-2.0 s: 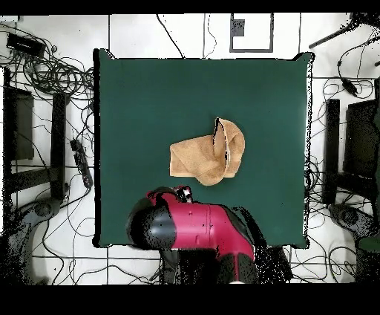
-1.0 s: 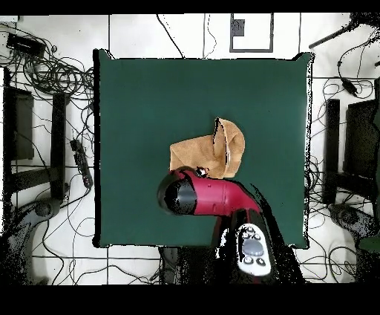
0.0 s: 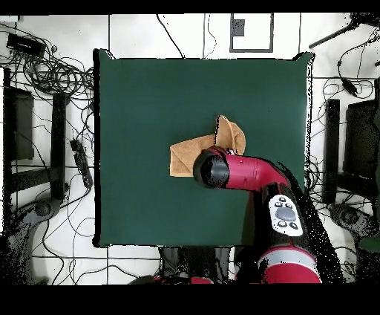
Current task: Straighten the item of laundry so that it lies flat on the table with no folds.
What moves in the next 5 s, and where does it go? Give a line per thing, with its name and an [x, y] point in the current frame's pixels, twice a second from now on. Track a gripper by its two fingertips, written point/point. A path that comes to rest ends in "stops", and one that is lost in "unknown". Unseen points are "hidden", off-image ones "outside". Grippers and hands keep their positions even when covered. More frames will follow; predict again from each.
gripper: [215, 150]/[227, 149] [222, 139]/[234, 137] [233, 128]/[246, 128] [242, 130]/[255, 130] [237, 134]/[249, 136] [224, 145]/[236, 147] [221, 142]/[233, 144] [220, 143]/[231, 145] [215, 144]/[227, 145] [207, 144]/[219, 145] [205, 146]/[217, 145]

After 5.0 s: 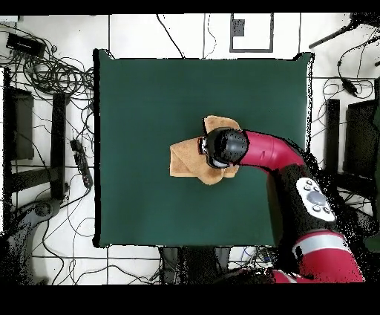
tan towel: [208, 151] [209, 150] [210, 150] [210, 149] [209, 148] [209, 146] [208, 144] [208, 143] [208, 142] [206, 141] [202, 137]
gripper: [205, 145]/[217, 145] [207, 147]/[218, 145] [216, 143]/[217, 142] [217, 141]/[217, 141] [216, 139]/[216, 139] [212, 137]/[212, 137] [205, 133]/[205, 133] [205, 132]/[205, 132] [205, 131]/[205, 131] [203, 129]/[203, 129] [193, 122]/[193, 122]

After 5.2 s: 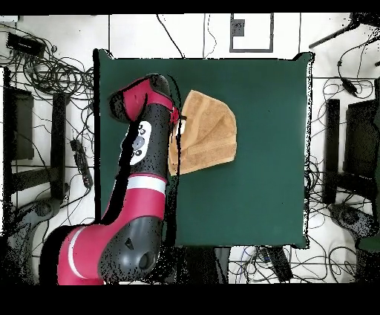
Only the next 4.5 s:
tan towel: [201, 135] [191, 129] [184, 126] [180, 125] [176, 125] [172, 125] [168, 126] [164, 126] stops
gripper: [184, 116]/[184, 116] [163, 108]/[163, 108] [154, 105]/[154, 105] [152, 105]/[152, 105] [146, 105]/[146, 105] [135, 106]/[135, 106] [127, 108]/[127, 108] [121, 109]/[121, 109] [116, 111]/[125, 117] [115, 111]/[124, 117]

